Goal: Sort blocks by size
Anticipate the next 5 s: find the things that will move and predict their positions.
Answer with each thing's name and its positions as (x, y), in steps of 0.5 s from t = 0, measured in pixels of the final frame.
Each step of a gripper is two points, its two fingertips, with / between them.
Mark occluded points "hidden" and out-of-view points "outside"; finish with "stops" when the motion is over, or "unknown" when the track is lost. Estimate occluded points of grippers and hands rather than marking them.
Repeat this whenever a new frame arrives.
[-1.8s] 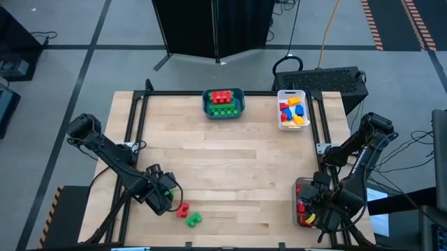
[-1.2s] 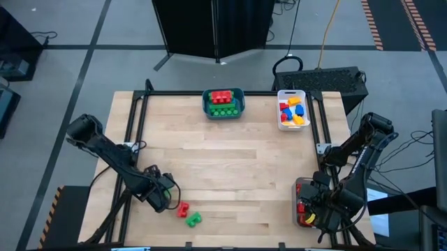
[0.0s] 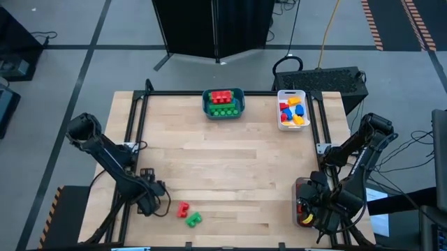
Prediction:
green block: hidden hidden hidden hidden (215, 197) (223, 199) (233, 202) (237, 202) (238, 202) (239, 201) (242, 198)
robot's left gripper: (152, 183)/(151, 199) (153, 189)/(153, 194) (165, 187)/(166, 193) (189, 185)/(190, 192) (210, 194)/(209, 200) (225, 199)/(223, 204) (235, 204)/(232, 208) (238, 203)/(235, 207) (239, 202)/(237, 206) (240, 201)/(237, 206) (239, 192)/(236, 200)
robot's right gripper: (297, 202)/(300, 191) (286, 201)/(289, 190) (275, 210)/(275, 198) (261, 200)/(263, 189) (247, 204)/(246, 193) (240, 202)/(237, 191) (241, 208)/(236, 198) (239, 207)/(234, 197) (237, 205)/(234, 199) (238, 204)/(235, 199) (243, 199)/(240, 194)

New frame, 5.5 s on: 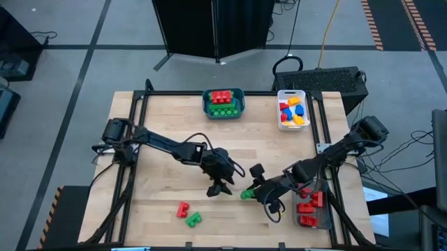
green block: (248, 195) (265, 197) (285, 194) (301, 196) (307, 200) (305, 200) (303, 199) hidden hidden hidden hidden
robot's left gripper: (234, 184)/(232, 192) (226, 180)/(224, 189) (218, 190)/(217, 199) (208, 193)/(207, 204) (204, 195)/(204, 206) (207, 189)/(207, 200) (206, 197)/(205, 208) (186, 192)/(189, 201) (178, 202)/(184, 209) (178, 201)/(184, 207) (177, 205)/(183, 211)
robot's right gripper: (250, 196)/(247, 191) (266, 200)/(264, 194) (286, 197)/(285, 190) (306, 201)/(305, 195) (312, 203)/(312, 197) (312, 205)/(313, 197) (310, 212)/(311, 204) (296, 205)/(298, 197) (288, 199)/(290, 191) (284, 203)/(286, 195) (284, 204)/(286, 196)

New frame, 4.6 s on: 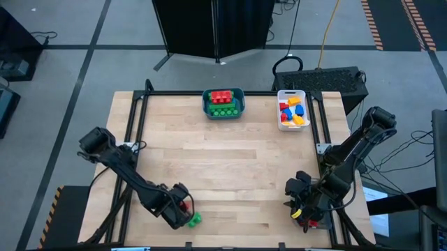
red block: (183, 210) (183, 210) (195, 198) (206, 188) (208, 185) (207, 184) (210, 185) (213, 185) (218, 187) (230, 194) (232, 194)
robot's left gripper: (178, 202)/(184, 209) (178, 204)/(183, 210) (187, 197)/(188, 199) (205, 185)/(206, 187) (205, 183)/(206, 186) (204, 177)/(210, 188) (204, 179)/(210, 190) (205, 182)/(208, 188) (218, 185)/(219, 191) (230, 191)/(230, 197) (235, 190)/(235, 196)
robot's right gripper: (284, 204)/(286, 196) (284, 204)/(285, 195) (274, 192)/(277, 184) (260, 196)/(261, 187) (243, 193)/(244, 183) (240, 190)/(241, 180) (240, 191)/(241, 181) (240, 191)/(241, 181) (239, 196)/(239, 185) stops

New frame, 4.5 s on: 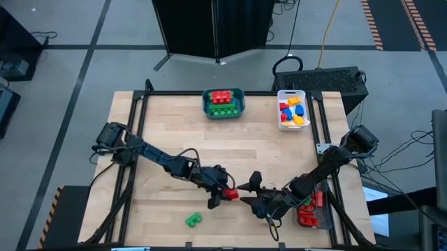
red block: (230, 194) (232, 194) (233, 195) (235, 195) (243, 192) (252, 188) (261, 184) (287, 195) (313, 200) stops
robot's left gripper: (230, 191)/(230, 197) (235, 190)/(235, 196) (235, 191)/(234, 198) (236, 191)/(235, 198) (235, 191)/(235, 197) (236, 189)/(235, 200) (224, 185)/(225, 197) (210, 197)/(210, 211) (207, 203)/(206, 217) stops
robot's right gripper: (240, 198)/(238, 188) (239, 198)/(237, 188) (237, 198)/(235, 190) (237, 196)/(235, 191) (237, 197)/(235, 191) (239, 194)/(238, 188) (262, 186)/(261, 180) (290, 197)/(288, 190) (318, 205)/(317, 199) (318, 200)/(318, 192) (322, 196)/(325, 186)

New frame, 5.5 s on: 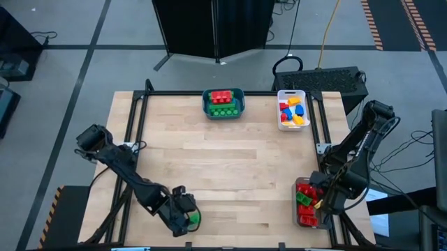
green block: (193, 220) (193, 220) (193, 220) (194, 218) (198, 209) (210, 204) (225, 201) (234, 196) (238, 197) stops
robot's left gripper: (193, 208)/(194, 222) (191, 213)/(193, 227) (191, 215)/(195, 228) (192, 212)/(197, 224) (193, 205)/(196, 212) (206, 202)/(209, 209) (226, 199)/(228, 207) (233, 196)/(235, 202) (237, 197)/(238, 203) (240, 196)/(241, 203) (241, 196)/(242, 203)
robot's right gripper: (323, 197)/(327, 189) (314, 198)/(317, 190) (297, 188)/(300, 178) (288, 181)/(291, 171) (279, 184)/(281, 173) (272, 189)/(272, 178) (256, 197)/(254, 187) (248, 203)/(244, 193) (244, 203)/(240, 193) (242, 202)/(238, 194) (241, 199)/(239, 194)

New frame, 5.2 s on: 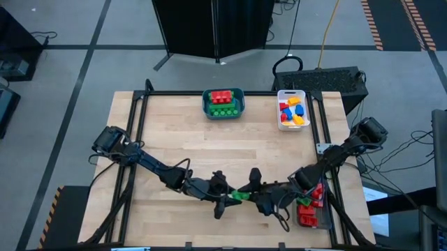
green block: (240, 195) (247, 192) (261, 188) (280, 187) (296, 195) (308, 201) (312, 205) (316, 210) (317, 213) stops
robot's left gripper: (241, 193)/(241, 201) (240, 187)/(242, 197) (235, 181)/(238, 192) (231, 181)/(234, 192) (226, 179)/(230, 191) (225, 175)/(229, 186) (224, 175)/(228, 186) (224, 171)/(229, 182) (226, 163)/(231, 173) (231, 167)/(235, 179) (232, 164)/(233, 175)
robot's right gripper: (242, 198)/(239, 193) (246, 193)/(244, 188) (259, 190)/(257, 184) (280, 189)/(278, 182) (296, 199)/(294, 192) (312, 206)/(311, 199) (316, 208)/(316, 202) (318, 207)/(318, 198) (309, 202)/(310, 193) (284, 181)/(285, 171) (268, 165)/(272, 157)

